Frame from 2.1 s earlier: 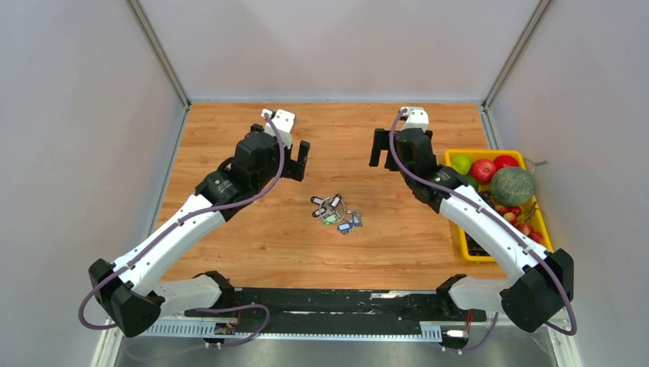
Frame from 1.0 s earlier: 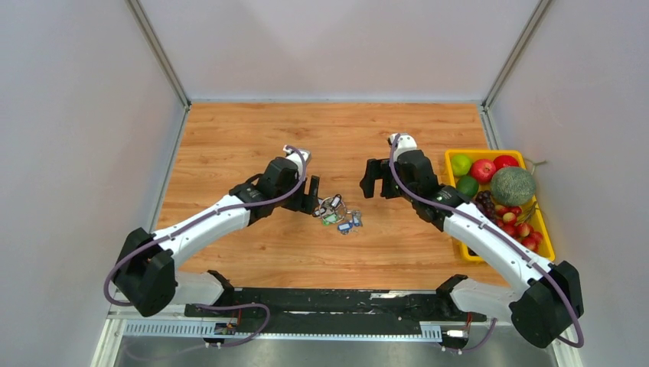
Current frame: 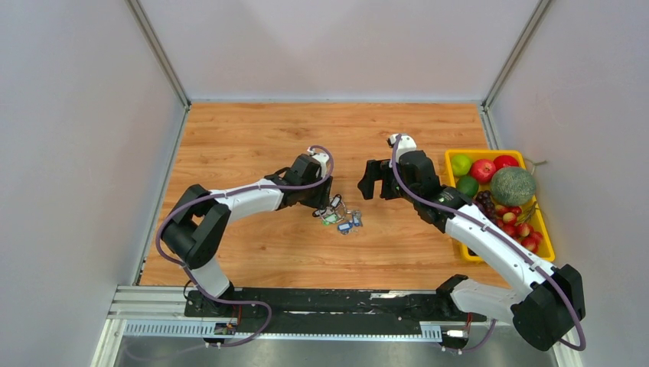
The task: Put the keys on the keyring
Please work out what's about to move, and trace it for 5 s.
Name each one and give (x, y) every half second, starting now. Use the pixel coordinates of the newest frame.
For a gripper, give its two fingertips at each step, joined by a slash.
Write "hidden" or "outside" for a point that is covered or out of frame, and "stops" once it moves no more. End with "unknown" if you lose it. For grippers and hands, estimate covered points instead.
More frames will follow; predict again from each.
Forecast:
keyring with tagged keys: (334, 210) (334, 210) (333, 204) (333, 197) (332, 190) (329, 189) (326, 197) (320, 206) stops
robot's left gripper: (318, 200)/(329, 204) (317, 202)/(325, 204) (319, 204)/(323, 206) (319, 202)/(319, 202) (314, 182)/(314, 182) (321, 177)/(321, 177) (311, 189)/(314, 190) (280, 201)/(302, 202) (284, 206)/(305, 207) (282, 201)/(304, 202) (278, 200)/(302, 201)
robot's right gripper: (359, 185)/(386, 181) (357, 188)/(383, 183) (356, 188)/(382, 184) (356, 187)/(382, 183) (356, 188)/(382, 184) (357, 191)/(382, 186) (358, 193)/(383, 188) (351, 201)/(375, 194) (336, 224)/(342, 220) (334, 229)/(334, 229) (331, 230)/(332, 230)

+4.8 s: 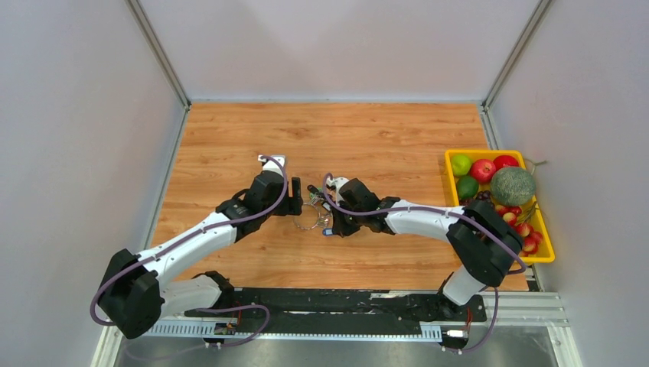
robot's left gripper: (279, 199)/(302, 201) (278, 200)/(302, 201) (276, 200)/(302, 201) (274, 197)/(300, 198) (267, 193)/(294, 195) stops
robot's right gripper: (333, 232)/(333, 231) (332, 231)/(332, 230) (342, 226)/(342, 226) (334, 216)/(342, 212) (322, 235)/(331, 227) (320, 236)/(330, 229) (318, 233)/(328, 226) (315, 235)/(324, 228) (311, 237)/(320, 230) (314, 230)/(321, 226) (315, 231)/(320, 227)

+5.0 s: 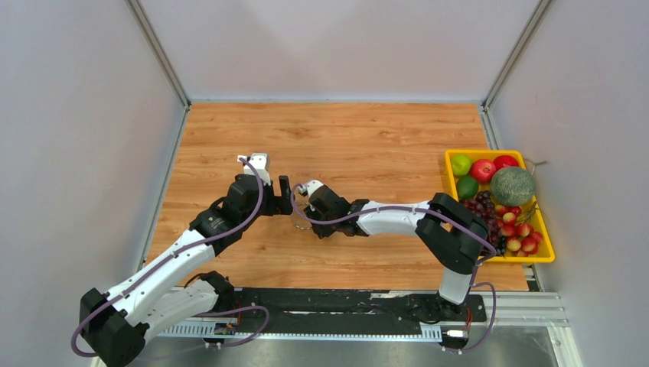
keyring with tagged keys: (312, 209) (312, 209) (312, 209) (312, 209) (314, 212) (306, 235) (308, 230) (296, 219) (297, 211) (293, 214) (292, 216)
robot's left gripper: (265, 194)/(293, 195) (266, 194)/(293, 196) (266, 194)/(294, 196) (267, 195)/(294, 196) (266, 194)/(293, 196) (269, 188)/(294, 197) (276, 193)/(295, 211) (278, 190)/(298, 206) (282, 189)/(301, 206) (286, 183)/(304, 201) (293, 184)/(306, 198)
robot's right gripper: (315, 231)/(320, 227) (320, 233)/(323, 231) (318, 233)/(322, 230) (319, 231)/(319, 231) (324, 235)/(324, 235) (314, 224)/(315, 224) (313, 211)/(314, 210) (309, 204)/(309, 204) (304, 198)/(304, 197) stops

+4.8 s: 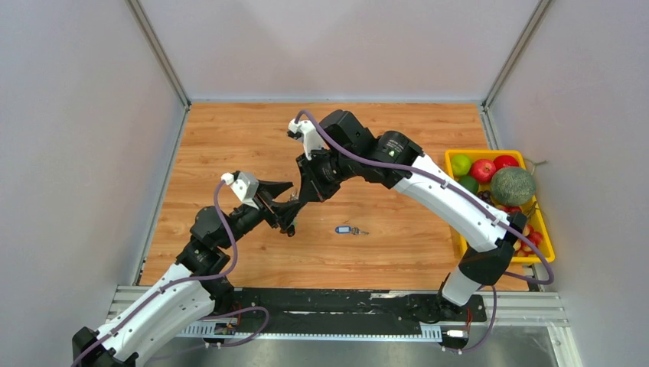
robot's left gripper: (292, 183)/(306, 198) (296, 188)/(303, 196) (300, 194)/(300, 194) (299, 195)/(299, 195) (294, 187)/(294, 187) (292, 180)/(292, 180) (293, 181)/(293, 181) (290, 179)/(290, 179) stops
robot's right gripper: (301, 199)/(301, 198) (300, 199)/(300, 199) (297, 198)/(298, 198) (295, 198)/(302, 192) (313, 194)/(322, 184) (297, 187)/(305, 174) (282, 174)/(292, 162) (284, 176)/(293, 166) (281, 177)/(287, 171) (281, 177)/(285, 173) (282, 175)/(282, 175)

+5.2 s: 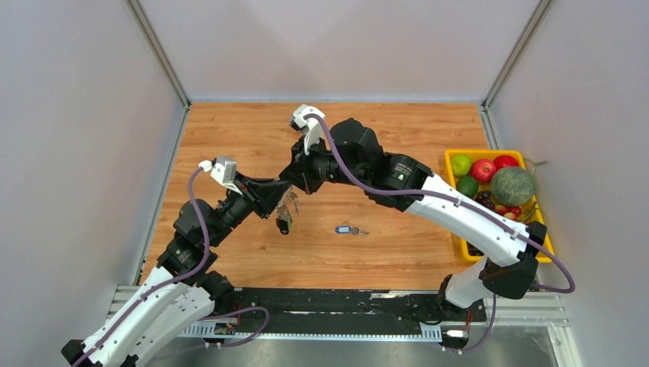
robot's left gripper: (286, 179)/(290, 181) (278, 188)/(288, 198) (274, 187)/(286, 198) (275, 179)/(288, 193) (275, 176)/(289, 190) (277, 177)/(288, 188) (279, 178)/(286, 186) (283, 183)/(283, 183) (280, 182)/(280, 182) (277, 182)/(277, 182) (273, 179)/(273, 179)

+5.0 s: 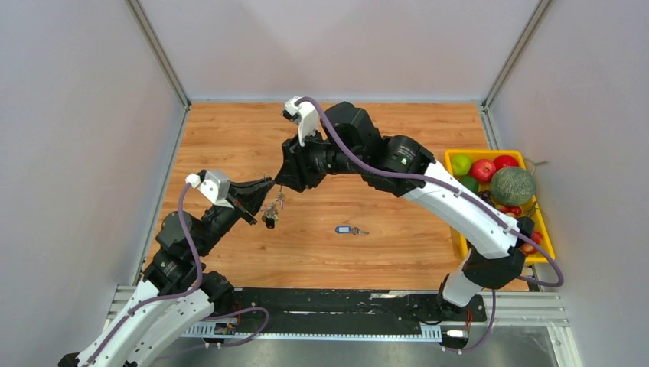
keyring with tagged keys: (273, 207) (276, 209) (283, 215) stops
robot's left gripper: (273, 179)/(273, 179) (273, 179)/(273, 179) (287, 190)/(287, 190) stops
robot's right gripper: (277, 179)/(284, 172) (300, 183)/(310, 175) (285, 181)/(293, 171) (282, 188)/(287, 181) (283, 188)/(286, 184) (283, 191)/(285, 188) (282, 190)/(283, 189) (281, 190)/(283, 187) (281, 188)/(282, 186) stops

